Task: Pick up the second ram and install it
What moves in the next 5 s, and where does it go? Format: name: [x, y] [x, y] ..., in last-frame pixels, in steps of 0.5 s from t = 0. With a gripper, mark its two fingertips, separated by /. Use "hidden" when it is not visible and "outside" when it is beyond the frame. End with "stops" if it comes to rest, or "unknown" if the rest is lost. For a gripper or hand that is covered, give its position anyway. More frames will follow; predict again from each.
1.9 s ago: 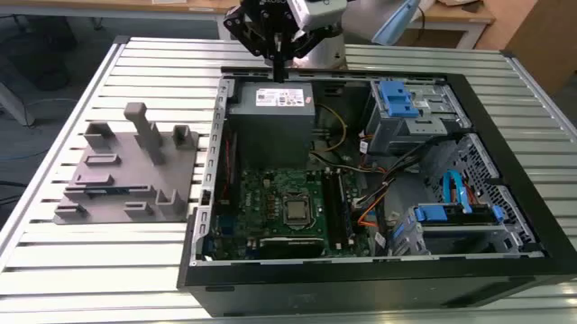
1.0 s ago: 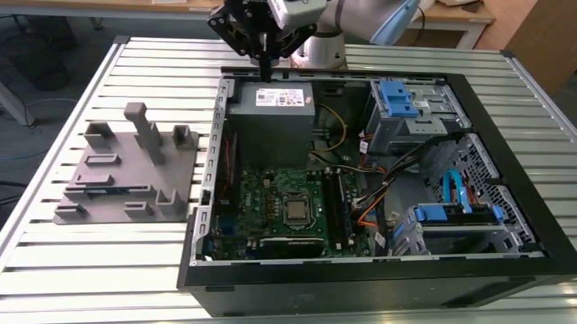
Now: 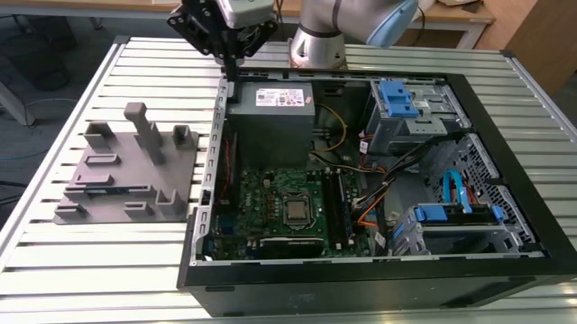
gripper: [234, 79]/[233, 79] [218, 79]/[217, 79] [203, 78]/[202, 78] [187, 78]/[187, 78] [171, 78]/[170, 78] [154, 77]/[154, 77] [137, 77]/[137, 77] [121, 77]/[120, 77] [105, 76]/[105, 76] [90, 76]/[90, 76] [73, 76]/[73, 76]

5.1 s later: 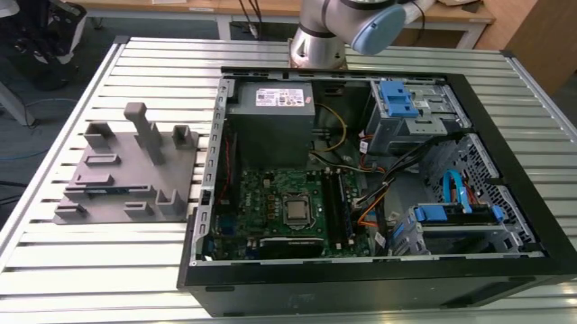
gripper: [70, 76]/[70, 76] [60, 79]/[60, 79] [54, 91]/[54, 91] [50, 105]/[50, 105] [51, 115]/[51, 115] [54, 122]/[53, 122] [57, 127]/[57, 127] [60, 133]/[60, 133] [63, 138]/[63, 138] [66, 143]/[66, 143] [69, 148]/[69, 148]

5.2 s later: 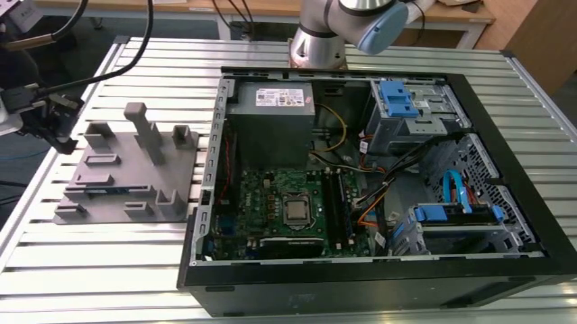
gripper: [70, 150]/[70, 150] [73, 154]/[72, 154] [76, 160]/[76, 160] [79, 164]/[78, 164] [81, 168]/[81, 168] [84, 172]/[84, 172] [86, 175]/[86, 175] [89, 179]/[89, 179] [99, 180]/[99, 180] [105, 178]/[105, 178] [106, 178]/[105, 178]

